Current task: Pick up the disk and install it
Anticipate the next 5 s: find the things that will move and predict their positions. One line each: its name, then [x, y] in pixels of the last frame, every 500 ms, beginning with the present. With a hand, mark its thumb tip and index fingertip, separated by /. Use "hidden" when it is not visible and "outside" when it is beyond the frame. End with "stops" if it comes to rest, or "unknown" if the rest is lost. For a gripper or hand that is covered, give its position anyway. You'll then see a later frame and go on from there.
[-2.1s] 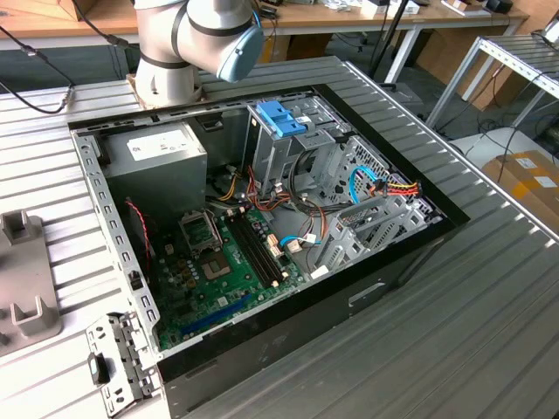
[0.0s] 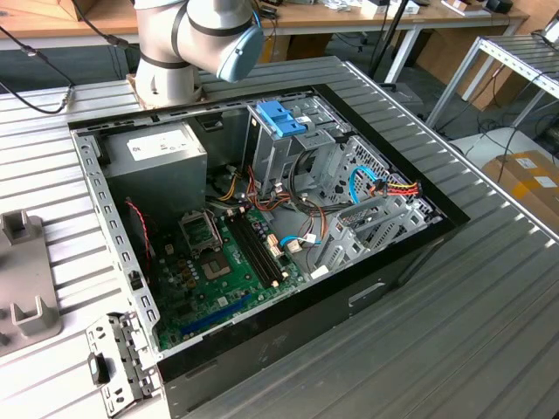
human hand: outside outside [485, 177]/[458, 180] [485, 177]/[458, 180] [485, 177]/[458, 180] [518, 165]/[495, 170] [550, 154]/[532, 160] outside outside outside outside

